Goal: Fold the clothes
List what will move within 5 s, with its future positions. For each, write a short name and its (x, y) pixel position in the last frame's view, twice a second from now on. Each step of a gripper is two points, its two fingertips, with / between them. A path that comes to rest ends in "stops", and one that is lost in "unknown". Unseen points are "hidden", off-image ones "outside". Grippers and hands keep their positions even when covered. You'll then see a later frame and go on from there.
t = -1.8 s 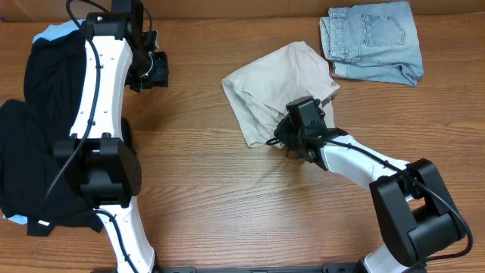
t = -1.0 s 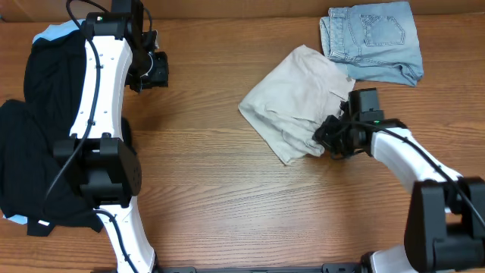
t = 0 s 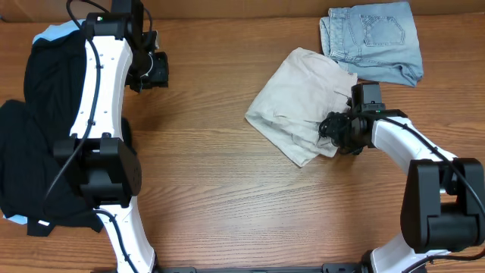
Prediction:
beige folded shorts: (303, 105) (303, 100) (306, 83) (333, 32) (364, 11) (369, 37) (370, 39) (368, 41) (361, 42) stops
folded blue denim shorts: (371, 42) (371, 42) (371, 42) (371, 42) (371, 42) (371, 42) (371, 42) (370, 42) (363, 44) stops
robot's left gripper: (154, 87)/(167, 84) (154, 86)/(167, 83) (154, 86)/(168, 83) (154, 85)/(167, 82) (154, 82)/(167, 80) (154, 74)/(167, 72) (154, 73)/(167, 72) (155, 73)/(167, 71) (154, 73)/(167, 71) (143, 74)/(178, 69) (143, 74)/(178, 69)
robot's right gripper: (321, 131)/(340, 142) (325, 130)/(327, 130) (330, 76)/(331, 77) (360, 20)/(361, 20) outside/(385, 0) (372, 65)/(393, 79) (402, 4)/(429, 13) (367, 39)/(397, 48) (354, 40)/(386, 47) (362, 8)/(402, 14) (379, 16)/(429, 14)

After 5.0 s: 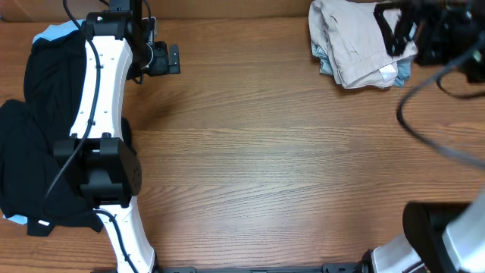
robot's left gripper: (143, 74)/(178, 69) (143, 74)/(178, 69) (143, 74)/(178, 69) (143, 74)/(178, 68) (143, 74)/(178, 69) (143, 74)/(178, 69) (143, 74)/(178, 69) (134, 61)/(172, 55) (139, 69)/(189, 75) (145, 129)/(189, 137) (136, 153)/(178, 157)
robot's right gripper: (379, 16)/(429, 14) (387, 27)/(439, 21) (401, 27)/(466, 20) (361, 123)/(407, 116) (338, 157)/(375, 151) (334, 159)/(369, 153) stops

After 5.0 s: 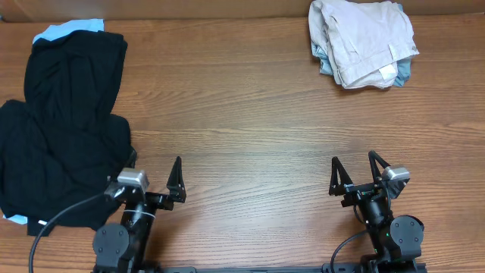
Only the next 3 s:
robot's left gripper: (136, 153)/(178, 157) (138, 156)/(179, 160) (143, 160)/(182, 163) stops

